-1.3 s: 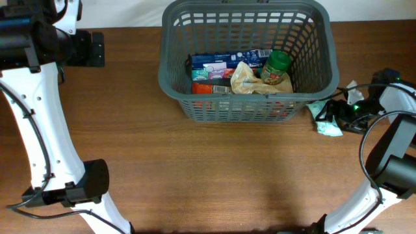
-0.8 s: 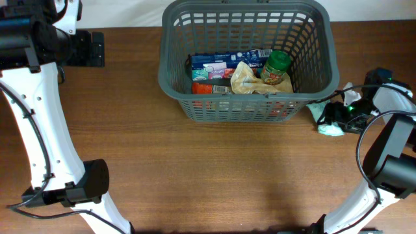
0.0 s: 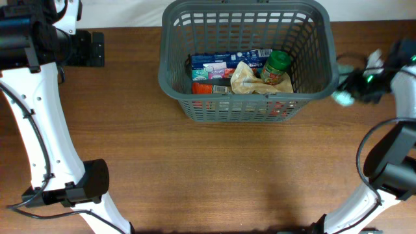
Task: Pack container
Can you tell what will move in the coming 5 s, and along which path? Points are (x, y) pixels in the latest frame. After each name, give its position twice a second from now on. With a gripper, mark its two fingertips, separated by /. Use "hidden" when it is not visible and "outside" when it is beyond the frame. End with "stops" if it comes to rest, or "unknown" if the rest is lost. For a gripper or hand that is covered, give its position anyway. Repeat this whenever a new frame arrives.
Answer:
mint green packet: (344, 85) (354, 16) (242, 54) (234, 68) (226, 83) stops
robot's right gripper: (338, 93)/(345, 97) (351, 12)/(361, 14) (245, 65)/(250, 62) (229, 87)/(247, 79) (235, 67)/(256, 57) (361, 9)/(405, 8) outside outside (402, 197)/outside (376, 181)/outside (329, 115)/(367, 116)

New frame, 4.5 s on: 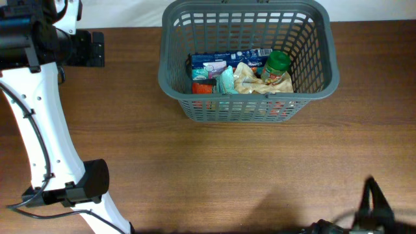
robot's left gripper: (53, 49)/(98, 51) (53, 49)/(98, 51) (53, 49)/(98, 51) (53, 49)/(98, 51) (53, 49)/(98, 51) (54, 49)/(99, 51) (83, 117)/(129, 126) (74, 128)/(121, 131) (98, 149)/(137, 150) (106, 154)/(142, 156) (106, 154)/(142, 156)
robot's right gripper: (376, 181)/outside (329, 115)/(367, 116) (293, 144)/(327, 135) (288, 148)/(320, 139) stops

